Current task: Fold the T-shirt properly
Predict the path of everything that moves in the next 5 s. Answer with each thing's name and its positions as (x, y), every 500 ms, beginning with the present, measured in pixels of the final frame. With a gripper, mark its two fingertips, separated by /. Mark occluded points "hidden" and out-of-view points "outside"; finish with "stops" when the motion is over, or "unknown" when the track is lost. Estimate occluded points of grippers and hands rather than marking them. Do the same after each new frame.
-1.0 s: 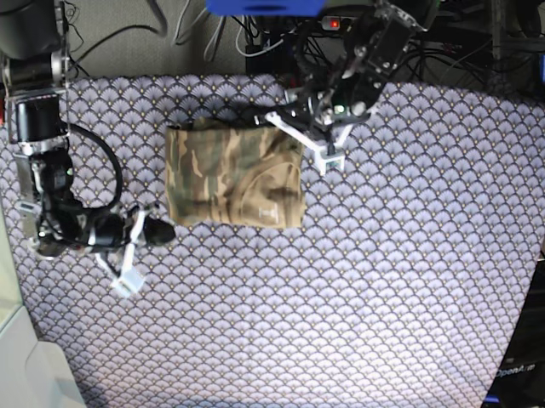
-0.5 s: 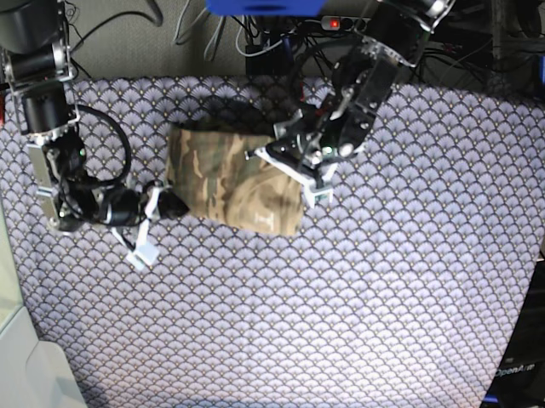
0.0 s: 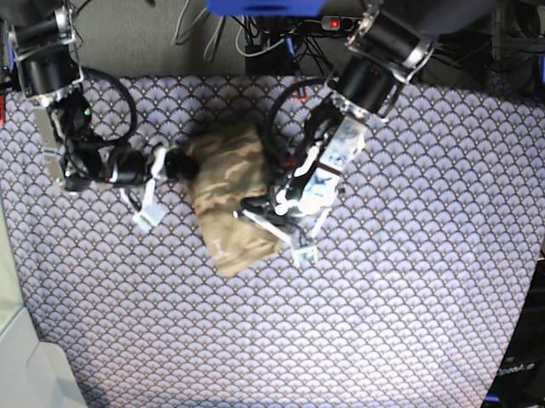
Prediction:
camouflage T-shirt: (237, 198) (240, 189) (240, 187) stops
robot's left gripper: (290, 206)/(290, 206) (331, 239)/(331, 239) (436, 201)/(436, 201) (454, 184)/(454, 184) (452, 175)/(452, 175) (452, 175)/(451, 175) (450, 165)/(449, 165) (449, 164)/(449, 164) (447, 158)/(446, 158) (468, 138)/(468, 138) (466, 71)/(466, 71)
robot's right gripper: (196, 169)/(195, 170) (195, 150)/(194, 150) (151, 201)/(150, 202) (246, 194)/(245, 195) (278, 154)/(277, 155) (267, 160)/(266, 161) (278, 207)/(277, 208) (287, 194)/(286, 194) (276, 185)/(275, 186) (134, 150)/(133, 151) (76, 74)/(74, 75)

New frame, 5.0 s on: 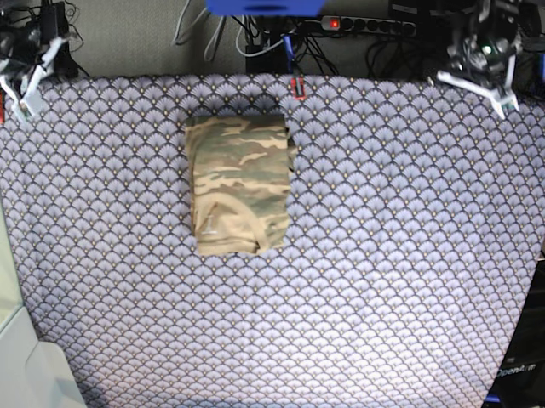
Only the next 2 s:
robot's left gripper: (466, 71)/(466, 71) outside outside outside outside
robot's right gripper: (76, 74)/(74, 75) (40, 15)/(39, 16) outside outside outside

